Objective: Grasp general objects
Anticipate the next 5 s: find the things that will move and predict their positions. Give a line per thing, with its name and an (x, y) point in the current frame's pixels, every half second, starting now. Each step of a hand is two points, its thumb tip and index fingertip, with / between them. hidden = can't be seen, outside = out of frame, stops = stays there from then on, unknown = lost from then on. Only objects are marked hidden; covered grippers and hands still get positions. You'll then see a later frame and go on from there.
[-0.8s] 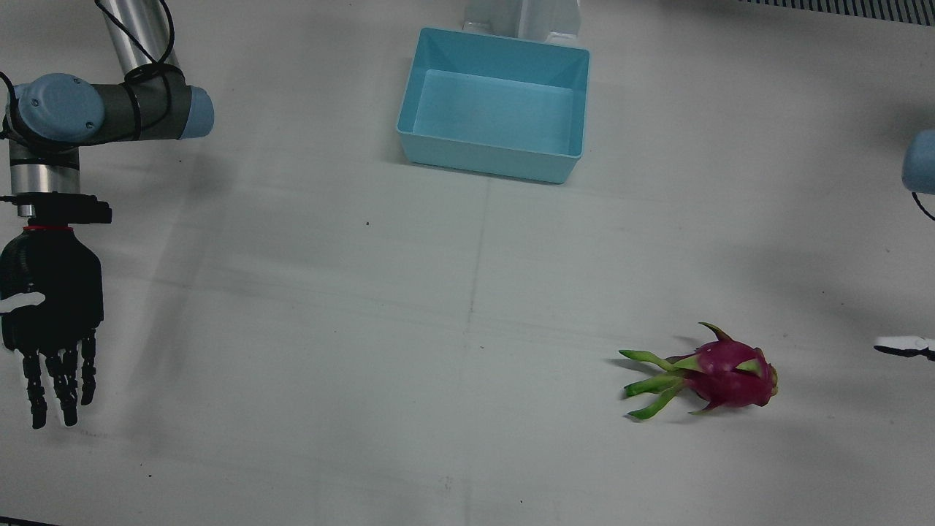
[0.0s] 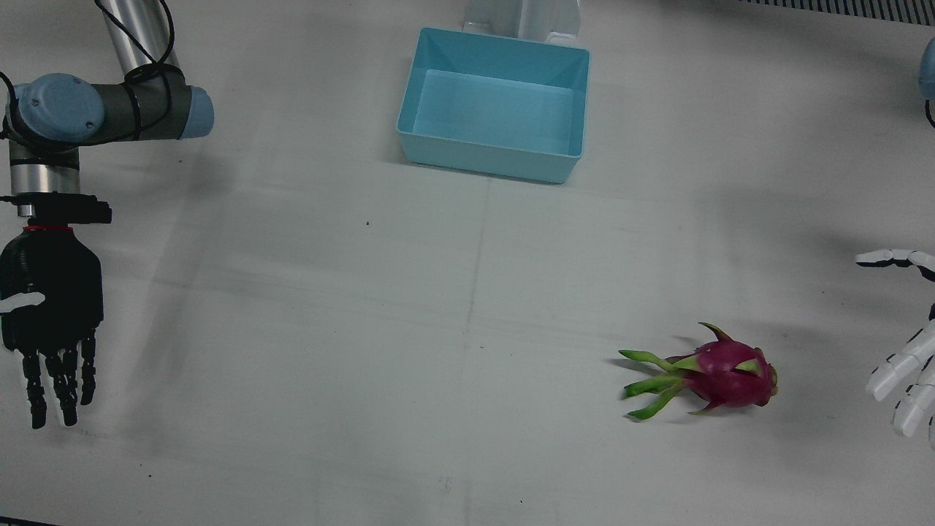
right robot hand: (858, 260)/(871, 393) (788, 252)/(776, 385) (740, 253)/(714, 387) (730, 271)/(710, 406) (719, 288)/(705, 426) (712, 300)/(702, 435) (708, 306)/(699, 435) (699, 308)/(688, 429) (695, 312)/(679, 422) (707, 324)/(679, 407) (719, 335)/(679, 393)

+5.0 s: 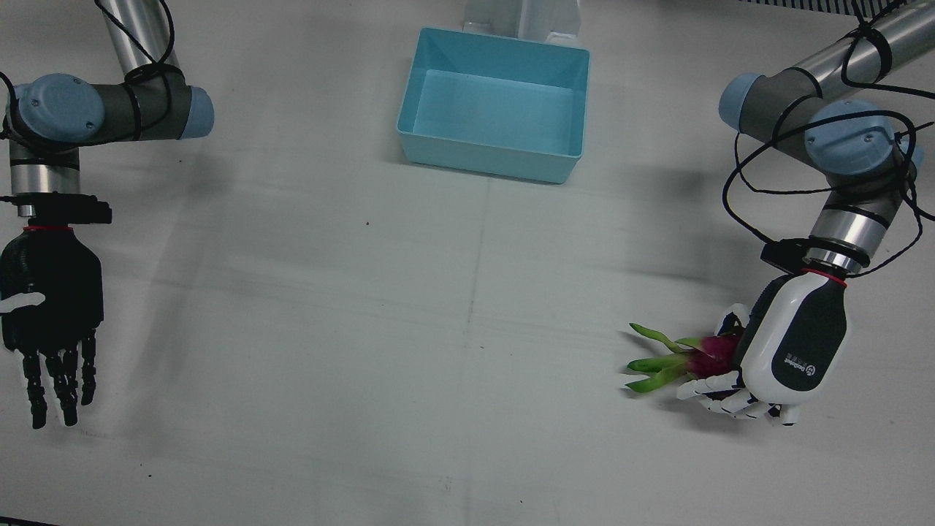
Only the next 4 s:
pink dragon fruit: (709, 359) (634, 288) (559, 216) (484, 145) (471, 111) (463, 79) (454, 48) (463, 70) (474, 100)
right robot hand: (719, 335)/(679, 393) (635, 267)/(602, 326) (552, 199)/(525, 258) (468, 131)/(447, 191) (451, 99)/(422, 162) (439, 69)/(401, 134) (427, 39)/(380, 107) (448, 28)/(378, 94) (475, 20)/(380, 84)

